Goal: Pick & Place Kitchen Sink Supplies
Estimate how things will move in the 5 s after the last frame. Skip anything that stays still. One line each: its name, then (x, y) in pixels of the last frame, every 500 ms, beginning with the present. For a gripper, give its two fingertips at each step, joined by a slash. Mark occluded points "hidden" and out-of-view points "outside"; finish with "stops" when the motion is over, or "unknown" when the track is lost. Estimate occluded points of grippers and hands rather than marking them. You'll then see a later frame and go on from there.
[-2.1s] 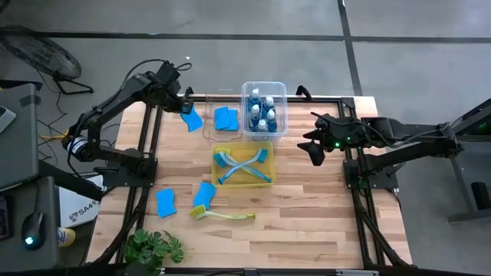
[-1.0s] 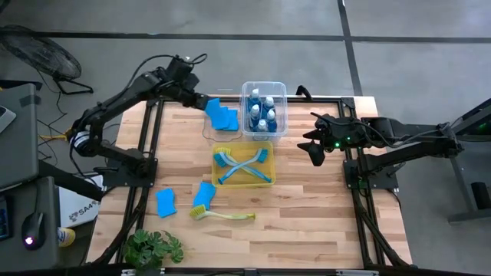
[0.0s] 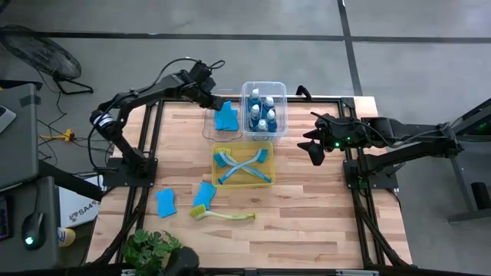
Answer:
robot's left gripper: (218, 106)/(218, 106) (220, 108)/(220, 108) (218, 108)/(219, 108) (219, 105)/(224, 107) (218, 100)/(222, 103) (200, 117)/(205, 120) (188, 143)/(193, 147) (172, 172)/(177, 176) (164, 187)/(170, 191) (167, 187)/(174, 187) (167, 190)/(174, 190)
robot's right gripper: (297, 144)/(302, 136) (297, 144)/(303, 135) (297, 144)/(303, 135) (297, 144)/(303, 135) (297, 145)/(302, 136) (297, 150)/(302, 141) (300, 157)/(304, 148) (300, 161)/(304, 151) stops

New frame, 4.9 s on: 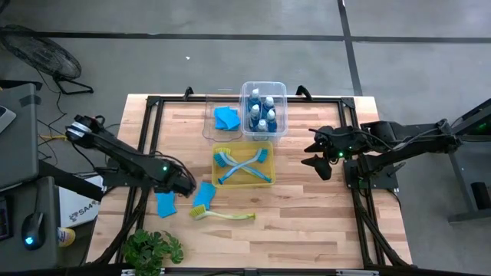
blue sponge: (166, 202) (166, 202) (163, 203) (163, 203) (173, 204) (178, 204) (176, 186) (189, 158) (208, 134) (213, 115) (218, 115)
robot's left gripper: (167, 189)/(174, 189) (167, 193)/(174, 193) (170, 193)/(170, 193) (172, 195)/(172, 195) (181, 196)/(181, 196) (186, 196)/(186, 196) (187, 176)/(187, 176) (200, 152)/(200, 152) (218, 124)/(218, 124) (216, 105)/(216, 105) (220, 104)/(220, 104)
robot's right gripper: (301, 162)/(304, 152) (301, 162)/(304, 152) (301, 162)/(304, 152) (302, 162)/(304, 152) (302, 162)/(304, 152) (302, 163)/(304, 153) (302, 163)/(304, 153) (301, 161)/(305, 151) (301, 157)/(305, 148) (300, 152)/(306, 144) (298, 151)/(304, 143)

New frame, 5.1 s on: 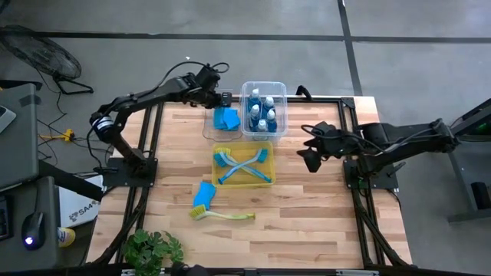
robot's left gripper: (221, 104)/(221, 104) (223, 106)/(223, 106) (225, 105)/(225, 105) (224, 106)/(226, 106) (227, 106)/(231, 106) (217, 105)/(222, 107) (197, 127)/(202, 129) (189, 161)/(194, 163) (194, 181)/(199, 183) (196, 188)/(200, 189) (199, 193)/(203, 194)
robot's right gripper: (297, 152)/(303, 144) (296, 154)/(302, 145) (296, 154)/(302, 146) (296, 154)/(302, 146) (296, 155)/(302, 147) (296, 156)/(302, 148) (302, 155)/(308, 147) (312, 158)/(316, 148) (314, 161)/(318, 151) stops

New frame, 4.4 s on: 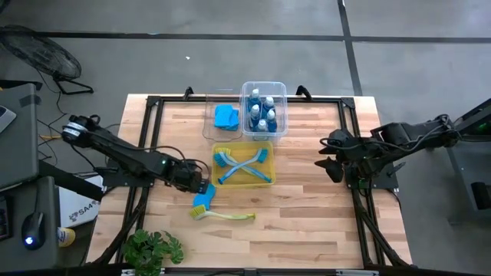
blue sponge: (204, 195) (204, 196) (204, 197) (202, 197) (195, 195) (192, 192) (192, 190) (190, 187) (186, 180) (189, 162) (201, 137)
robot's left gripper: (195, 188)/(200, 189) (198, 192)/(203, 193) (200, 194)/(201, 194) (200, 194)/(200, 194) (191, 190)/(191, 190) (191, 187)/(191, 187) (190, 184)/(190, 184) (190, 182)/(190, 182) (184, 178)/(184, 178) (183, 159)/(183, 159) (200, 136)/(200, 136)

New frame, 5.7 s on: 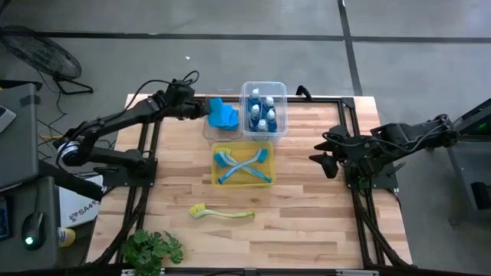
blue sponge: (216, 112) (222, 105) (226, 108) stops
robot's left gripper: (210, 111)/(210, 111) (218, 103)/(218, 103) (223, 106)/(223, 106) (220, 106)/(220, 106) (220, 107)/(221, 107) (218, 107)/(224, 107) (219, 110)/(227, 110) (220, 106)/(227, 106) (215, 116)/(223, 119) (201, 145)/(210, 152) (185, 160)/(192, 169)
robot's right gripper: (309, 157)/(314, 148) (309, 154)/(314, 146) (309, 153)/(314, 144) (308, 151)/(314, 142) (309, 151)/(314, 143) (309, 155)/(314, 146) (310, 157)/(315, 148) (310, 158)/(315, 149) (312, 165)/(315, 154) (311, 178)/(314, 166) (285, 210)/(286, 197)

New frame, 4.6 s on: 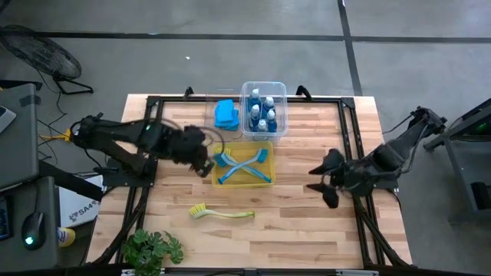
robot's left gripper: (198, 150)/(206, 157) (182, 163)/(189, 172) (175, 176)/(180, 186) (173, 184)/(178, 195) (209, 212)/(209, 224) (234, 193)/(233, 204) (230, 174)/(228, 183) (205, 161)/(203, 168) (197, 161)/(195, 167) stops
robot's right gripper: (307, 184)/(310, 172) (277, 215)/(278, 202) (248, 222)/(248, 209) (230, 221)/(232, 206) (237, 227)/(238, 214) (241, 225)/(243, 212) (242, 221)/(244, 208) (247, 225)/(248, 212) (242, 222)/(243, 210) (242, 221)/(243, 210) (242, 216)/(243, 213)

